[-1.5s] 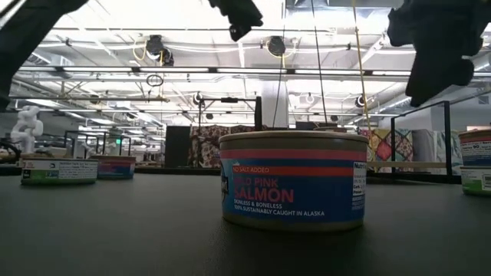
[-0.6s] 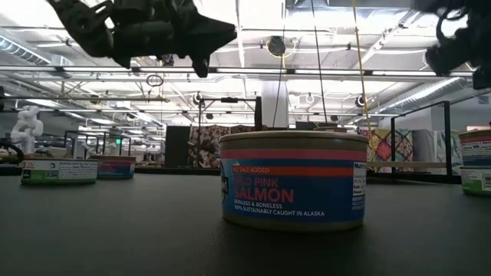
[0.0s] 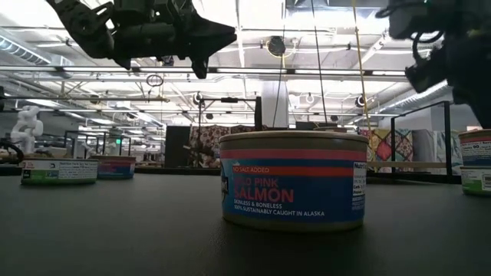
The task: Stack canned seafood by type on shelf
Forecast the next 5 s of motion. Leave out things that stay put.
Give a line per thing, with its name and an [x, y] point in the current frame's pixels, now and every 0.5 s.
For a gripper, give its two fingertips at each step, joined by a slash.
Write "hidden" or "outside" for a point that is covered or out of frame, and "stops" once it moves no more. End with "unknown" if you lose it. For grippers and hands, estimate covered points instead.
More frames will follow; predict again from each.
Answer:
blue and pink salmon can: [488, 147] [461, 148] [434, 148] [406, 150] [393, 151] [392, 151] [392, 152] [393, 153] [392, 152] [386, 152] [384, 151]
green and white tuna can: [489, 182] [463, 181] [437, 180] [407, 178] [394, 177] stops
left gripper: [236, 38]/[235, 30] [236, 38]/[235, 30] [236, 38]/[235, 30] [236, 38]/[235, 30] [236, 39]/[235, 31] [236, 40]/[235, 32] [236, 41]/[235, 33] [236, 42]/[235, 34] [236, 44]/[235, 36] [236, 45]/[235, 38] [235, 53]/[234, 46]
right gripper: [489, 132]/[486, 126] [461, 134]/[460, 129] [433, 137]/[435, 132] [411, 141]/[414, 136] [402, 142]/[405, 138] [400, 140]/[404, 137] [401, 141]/[406, 138] [401, 141]/[412, 142] [397, 139]/[419, 147] [392, 138]/[414, 148] [395, 136]/[409, 142]

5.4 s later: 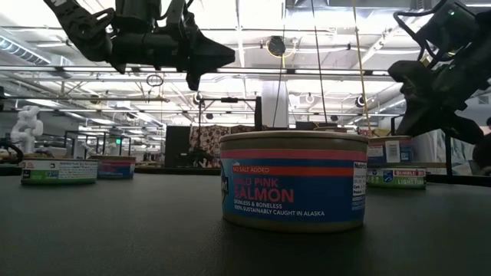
blue and pink salmon can: [383, 150] [386, 151] [389, 151] [392, 151] [396, 151] [400, 150] [400, 150] [400, 150] [397, 151] [391, 153] [393, 148]
left gripper: [235, 59]/[234, 52] [236, 56]/[235, 49] [237, 53]/[236, 46] [261, 53]/[261, 45] [319, 57]/[320, 49] [377, 61]/[379, 53] [381, 90]/[383, 79] [386, 118]/[387, 105] [384, 136]/[386, 125] [375, 140]/[376, 135] [376, 142]/[377, 136]
right gripper: [397, 135]/[405, 137] [400, 135]/[409, 137] [403, 134]/[412, 137] [406, 134]/[415, 137] [408, 133]/[417, 136] [410, 133]/[420, 136] [410, 133]/[420, 136] [410, 133]/[420, 136] [408, 133]/[416, 136] [400, 134]/[407, 136] [396, 128]/[401, 131]

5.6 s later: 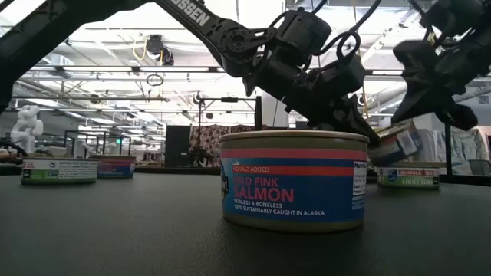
blue and pink salmon can: [394, 143] [397, 136] [399, 130] [398, 125] [386, 128] [380, 136] [379, 143] [380, 149] [380, 150] [380, 150] [376, 151]
left gripper: [377, 145]/[379, 138] [381, 138]/[384, 131] [386, 130]/[389, 124] [388, 125]/[391, 119] [379, 126]/[382, 121] [373, 135]/[376, 130] [370, 124]/[373, 119] [367, 107]/[371, 102] [320, 52]/[323, 48] [266, 30]/[268, 25] [242, 39]/[244, 35]
right gripper: [391, 120]/[394, 123] [389, 104]/[392, 107] [387, 88]/[390, 91] [385, 75]/[388, 77] [385, 73]/[388, 75] [385, 72]/[388, 75] [388, 77]/[392, 80] [392, 82]/[396, 85] [393, 108]/[396, 111] [389, 132]/[392, 135] [384, 142]/[388, 144]

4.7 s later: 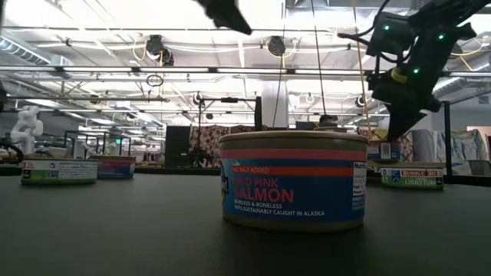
blue and pink salmon can: [380, 150] [373, 151] [366, 152] [367, 152] [371, 153] stops
left gripper: [249, 34]/[251, 31] [237, 43]/[239, 39] [226, 51]/[227, 47] [222, 54]/[222, 49] [222, 54]/[222, 49] [220, 44]/[221, 39] [209, 53]/[211, 48] [176, 112]/[180, 108] [158, 123]/[161, 120] [160, 121]/[163, 118] [155, 126]/[159, 122]
right gripper: [387, 140]/[391, 142] [382, 143]/[386, 145] [377, 147]/[381, 148] [370, 147]/[374, 148] [367, 146]/[371, 147] [366, 144]/[370, 146] [365, 139]/[369, 141] [356, 123]/[360, 126] [346, 107]/[350, 110] [344, 96]/[349, 100] [345, 96]/[350, 100]

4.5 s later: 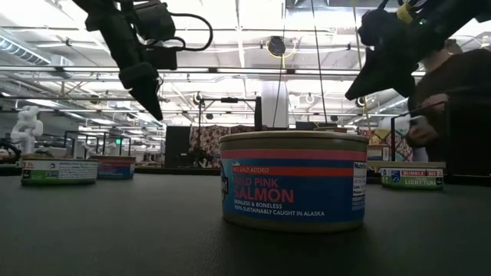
blue and pink salmon can: [113, 167] [113, 167] [113, 167] [113, 167] [113, 167] [113, 167] [120, 167] [167, 140] [200, 113] [248, 87] [296, 87]
left gripper: [160, 121]/[163, 118] [155, 126]/[159, 122] [142, 140]/[146, 136] [126, 160]/[128, 156] [113, 171]/[117, 162] [110, 167]/[113, 163] [117, 162]/[120, 159] [160, 135]/[162, 131] [189, 106]/[192, 101] [233, 81]/[236, 76] [280, 83]/[283, 78]
right gripper: [344, 96]/[349, 100] [345, 96]/[350, 100] [346, 97]/[351, 100] [347, 97]/[351, 101] [346, 104]/[350, 107] [345, 105]/[350, 109] [345, 106]/[350, 110] [348, 107]/[352, 111] [352, 105]/[356, 109] [358, 101]/[361, 104] [364, 91]/[367, 94]

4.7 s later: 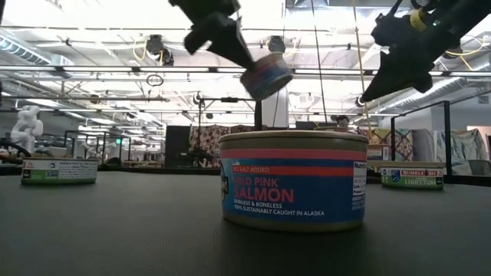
blue and pink salmon can: [267, 77] [315, 93] [362, 110] [398, 123] [385, 122] [384, 125] [376, 131] [374, 134] [383, 146] [387, 150] [387, 150]
left gripper: [251, 71]/[254, 66] [300, 91]/[303, 86] [349, 111]/[352, 105] [386, 127]/[389, 121] [375, 126]/[378, 121] [373, 129]/[377, 124] [366, 134]/[369, 130] [364, 137]/[367, 132] [363, 138]/[369, 132] [365, 111]/[371, 106] [351, 65]/[356, 61]
right gripper: [360, 99]/[364, 103] [366, 85]/[370, 89] [372, 72]/[376, 75] [378, 60]/[382, 63] [382, 58]/[386, 62] [383, 56]/[387, 60] [383, 56]/[387, 60] [383, 56]/[387, 60] [383, 57]/[387, 60] [389, 73]/[393, 77] [388, 102]/[393, 106]

